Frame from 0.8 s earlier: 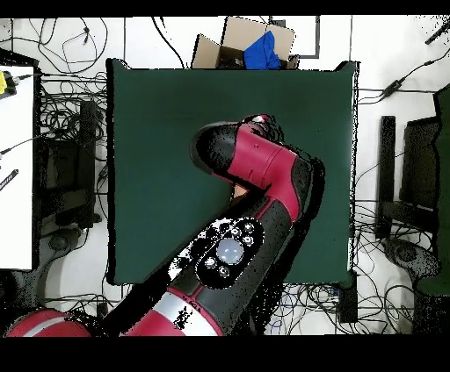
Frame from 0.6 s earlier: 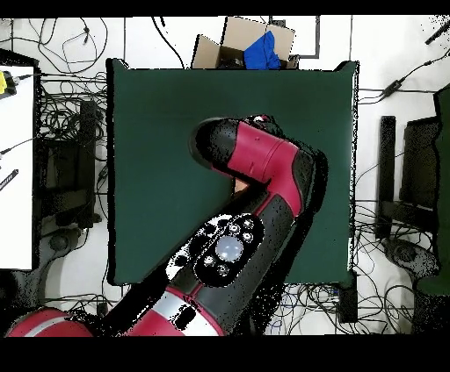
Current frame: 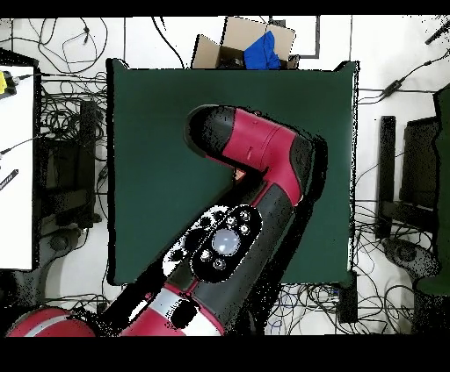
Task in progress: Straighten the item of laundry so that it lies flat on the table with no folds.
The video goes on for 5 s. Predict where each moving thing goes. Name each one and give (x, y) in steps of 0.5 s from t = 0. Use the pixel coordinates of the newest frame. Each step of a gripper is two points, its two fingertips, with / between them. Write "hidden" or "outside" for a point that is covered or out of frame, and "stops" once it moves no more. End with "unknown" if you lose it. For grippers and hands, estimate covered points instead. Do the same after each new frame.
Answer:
gripper: (269, 131)/(276, 146) (272, 132)/(279, 146) (282, 136)/(289, 149) (283, 136)/(289, 149) (281, 133)/(287, 146) (279, 121)/(285, 135) (276, 110)/(282, 123) (275, 112)/(281, 124) (274, 116)/(280, 128) (273, 116)/(279, 128) (271, 116)/(277, 128)

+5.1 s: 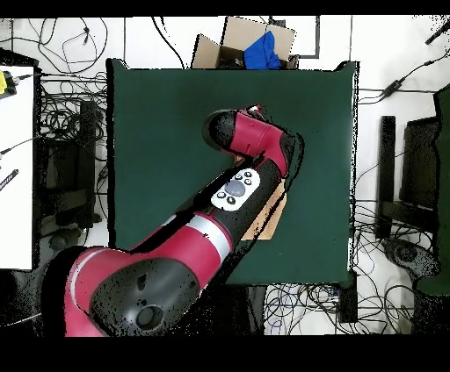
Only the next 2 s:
gripper: (271, 116)/(277, 128) (270, 118)/(276, 130) (269, 118)/(276, 130) (273, 115)/(280, 127) (279, 112)/(286, 123)

